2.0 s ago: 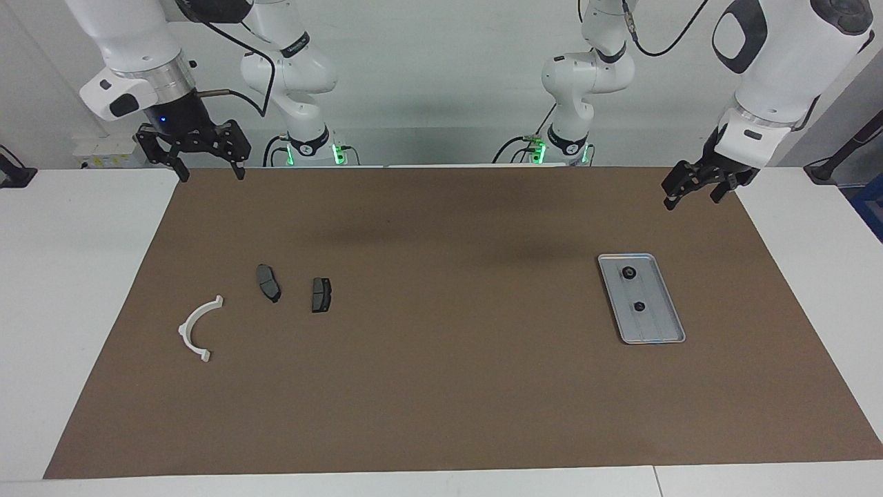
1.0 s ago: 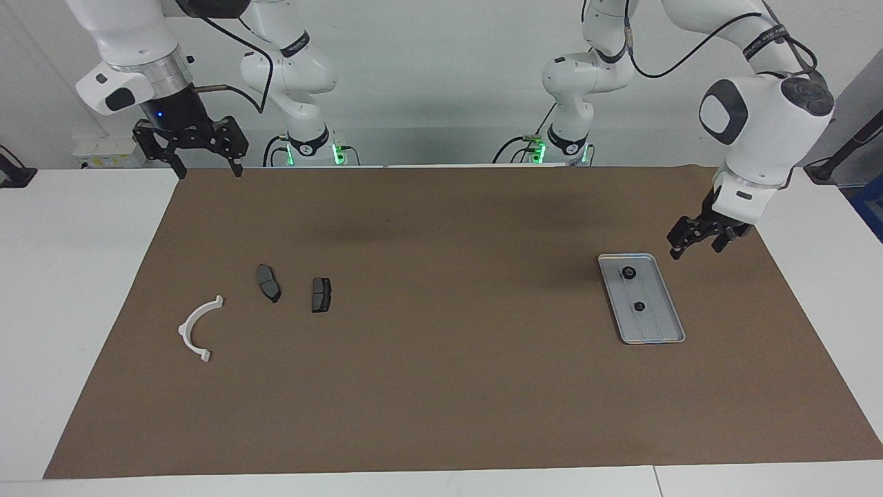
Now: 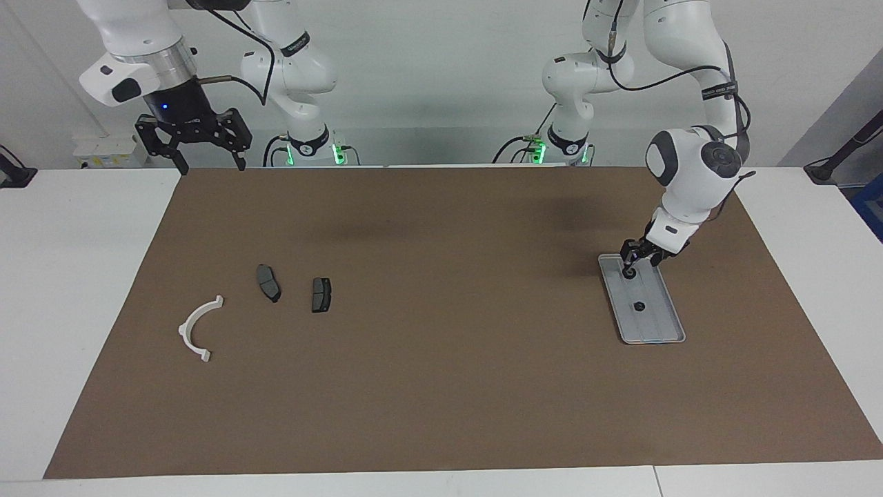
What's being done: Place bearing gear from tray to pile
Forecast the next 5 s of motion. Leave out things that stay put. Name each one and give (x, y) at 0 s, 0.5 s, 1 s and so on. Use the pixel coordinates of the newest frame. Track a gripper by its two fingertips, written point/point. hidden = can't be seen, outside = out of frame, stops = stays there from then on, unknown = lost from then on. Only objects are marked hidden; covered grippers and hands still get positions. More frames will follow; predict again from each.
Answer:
larger black bearing gear: (629, 272) (629, 272) (629, 272) (627, 273) (622, 275) (548, 288) (469, 300) stops
robot's left gripper: (627, 269)/(652, 266) (621, 277)/(642, 275) (620, 278)/(640, 276) (622, 278)/(636, 276) (615, 283)/(628, 280) (517, 296)/(530, 291) (468, 305)/(480, 300) (463, 307)/(482, 299) (537, 315)/(571, 301) (619, 315)/(651, 306) (636, 315)/(661, 309)
robot's right gripper: (187, 171)/(240, 167) (190, 171)/(243, 167) (195, 171)/(249, 166) (210, 170)/(263, 164) (211, 169)/(264, 165) (219, 166)/(271, 164) (222, 165)/(273, 163) (224, 165)/(275, 163) (261, 164)/(309, 166) (329, 206)/(373, 211) (395, 252)/(433, 261)

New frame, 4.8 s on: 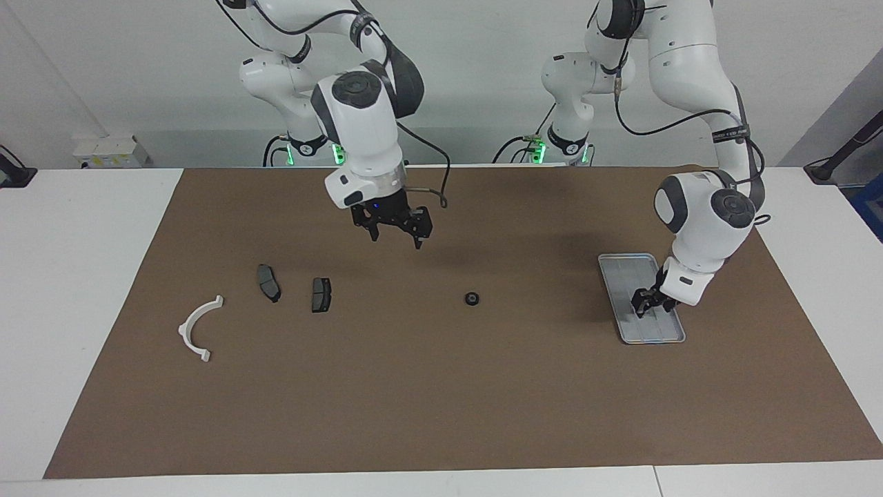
smaller black bearing gear: (639, 306) (639, 306) (639, 306) (638, 306) (644, 300) (665, 283) (675, 270) (674, 269) (677, 263) (683, 251) (674, 246)
robot's left gripper: (641, 316)/(666, 310) (633, 313)/(654, 309) (631, 312)/(652, 307) (632, 311)/(647, 308) (639, 308)/(647, 306) (665, 286)/(674, 283) (677, 272)/(686, 270) (674, 272)/(683, 270) (679, 261)/(689, 259) (683, 248)/(693, 245) (679, 248)/(689, 246)
robot's right gripper: (375, 238)/(415, 245) (419, 268)/(455, 280) (441, 289)/(476, 306) (456, 287)/(491, 303) (459, 291)/(492, 306) (461, 301)/(495, 316) (458, 300)/(488, 316) (459, 296)/(489, 311) (464, 292)/(490, 304) (469, 297)/(487, 305) (471, 300)/(484, 306)

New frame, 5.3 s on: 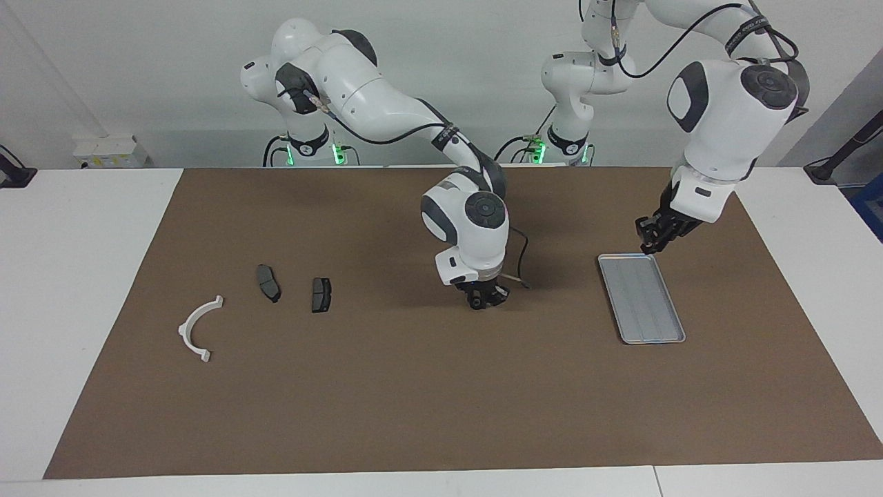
larger black bearing gear: (477, 302) (442, 306) (344, 289) (282, 315) (278, 337) (273, 351) (273, 360) stops
smaller black bearing gear: (648, 248) (638, 249) (560, 266) (491, 296) (486, 311) (480, 309) stops
robot's left gripper: (650, 251)/(660, 248) (638, 251)/(648, 249) (563, 267)/(572, 264) (486, 307)/(495, 303) (484, 315)/(493, 311) (476, 311)/(484, 308) (473, 312)/(481, 309) (500, 325)/(527, 309) (655, 252)/(690, 235) (668, 218)/(706, 206) (665, 216)/(703, 204)
robot's right gripper: (471, 301)/(484, 307) (433, 303)/(447, 309) (336, 286)/(354, 288) (276, 317)/(294, 317) (269, 337)/(286, 337) (266, 352)/(282, 351) (266, 360)/(281, 359) (257, 359)/(288, 357) (262, 322)/(307, 319) (313, 267)/(359, 269) (376, 237)/(418, 246)

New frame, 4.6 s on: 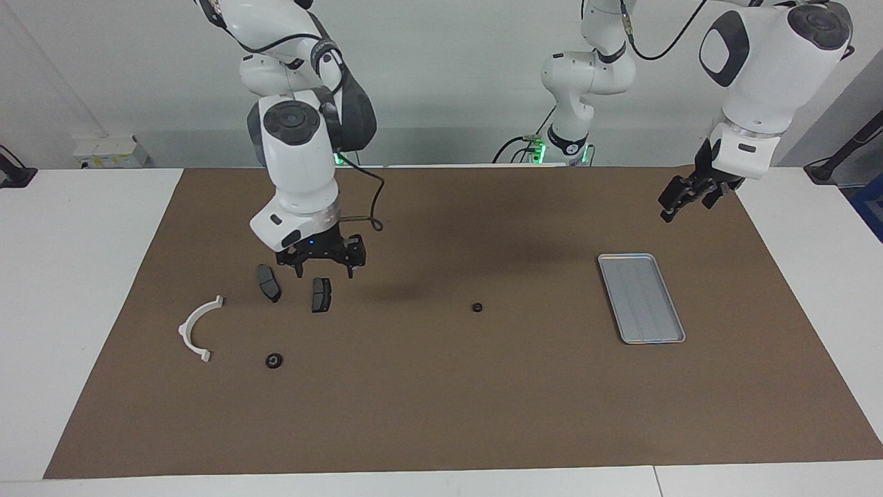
smaller black bearing gear: (477, 306) (477, 306) (477, 306) (477, 306) (477, 306) (477, 306) (477, 306) (477, 306) (480, 310) (440, 304) (387, 298)
robot's right gripper: (331, 256)/(376, 260) (394, 233)/(435, 243) (444, 256)/(480, 270) (455, 285)/(490, 300) (458, 299)/(492, 314) (460, 305)/(493, 319) (462, 307)/(487, 318) (466, 306)/(488, 316) (474, 310)/(482, 314) (466, 312)/(475, 315) (379, 296)/(390, 298)

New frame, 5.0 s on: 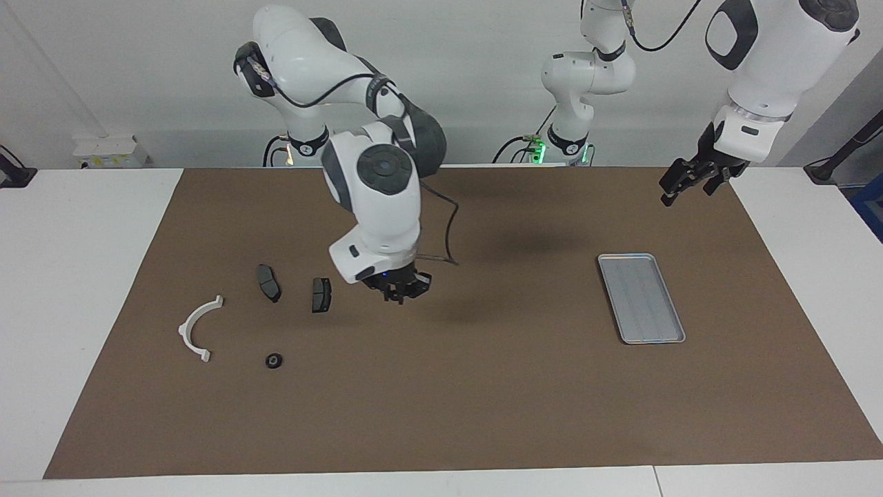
smaller black bearing gear: (396, 297) (262, 313) (236, 338) (228, 353) (236, 364) stops
robot's right gripper: (387, 298)/(398, 300) (255, 311)/(268, 310) (231, 342)/(243, 341) (223, 358)/(235, 356) (234, 370)/(244, 368) (229, 371)/(250, 368) (214, 332)/(262, 325) (205, 263)/(259, 257) (199, 218)/(255, 213) (186, 205)/(239, 201) (182, 190)/(235, 185)

